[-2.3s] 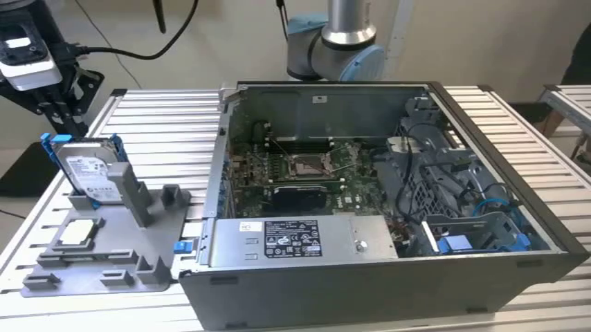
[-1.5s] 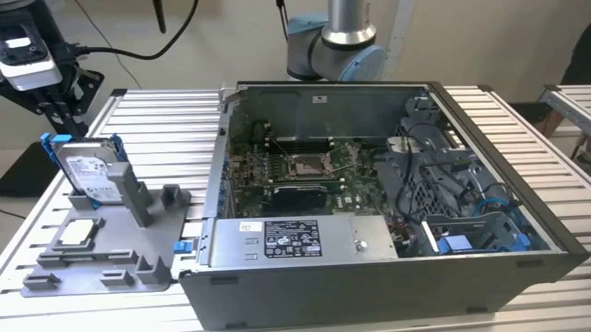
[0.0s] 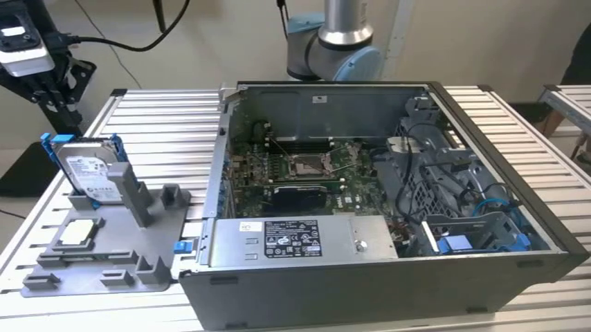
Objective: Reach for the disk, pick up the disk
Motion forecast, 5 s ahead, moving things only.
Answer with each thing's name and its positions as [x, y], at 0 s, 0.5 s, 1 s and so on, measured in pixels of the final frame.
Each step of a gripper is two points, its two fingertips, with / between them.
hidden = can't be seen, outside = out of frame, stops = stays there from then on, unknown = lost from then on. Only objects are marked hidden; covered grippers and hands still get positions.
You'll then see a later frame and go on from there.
gripper: [75, 130]/[75, 130] [61, 131]/[61, 131] [56, 132]/[56, 132] stops

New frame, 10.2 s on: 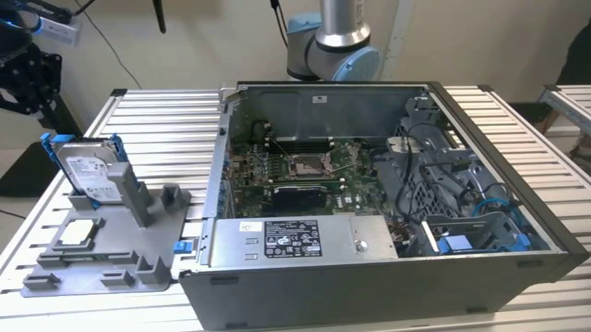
gripper: [55, 135]/[55, 135] [55, 135]/[55, 135] [55, 136]/[55, 136] [55, 136]/[55, 136] [64, 113]/[35, 148] [64, 113]/[35, 148] [64, 113]/[36, 148] [65, 114]/[37, 149] [68, 118]/[41, 154] [71, 122]/[45, 158] [73, 127]/[48, 163]

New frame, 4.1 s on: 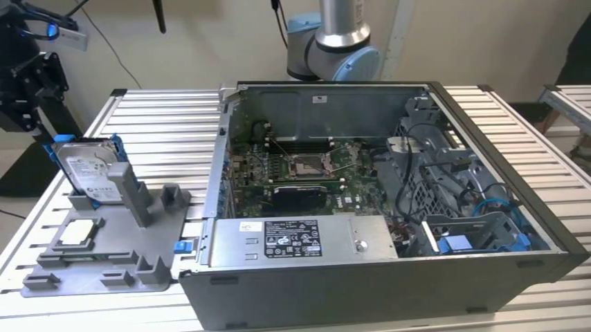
gripper: [68, 119]/[41, 155] [72, 123]/[45, 159] [74, 128]/[49, 164] [76, 132]/[53, 168] [79, 136]/[56, 172] [81, 139]/[60, 175] [84, 143]/[64, 178] [87, 146]/[67, 182] [89, 149]/[70, 185] [91, 152]/[73, 188] [93, 154]/[76, 189]

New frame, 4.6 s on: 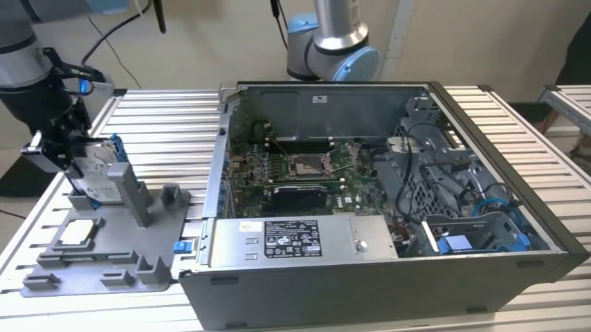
gripper: [92, 152]/[74, 188] [93, 154]/[76, 190] [94, 154]/[77, 190] [94, 154]/[77, 190] [89, 176]/[89, 176] stops

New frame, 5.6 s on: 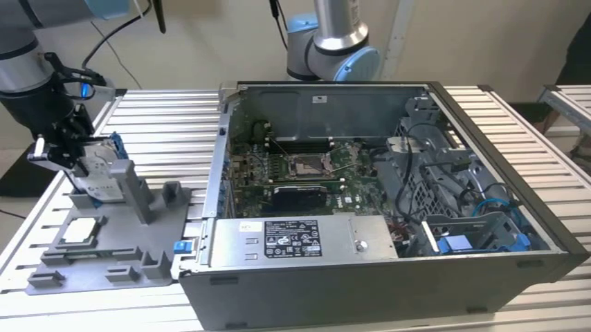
hard disk in blue caddy: [97, 169] [96, 166] [94, 163] [93, 160] [90, 154] [87, 147] [83, 141] [80, 134] [76, 128] [72, 121] [70, 117]
gripper: [88, 177]/[88, 177] [88, 176]/[88, 176] [85, 172]/[85, 172] [82, 167]/[82, 167] [78, 161]/[78, 161] [73, 153]/[73, 153] [69, 146]/[69, 146] [65, 141]/[65, 141] [61, 135]/[61, 135] [57, 128]/[57, 128] [52, 121]/[52, 121]

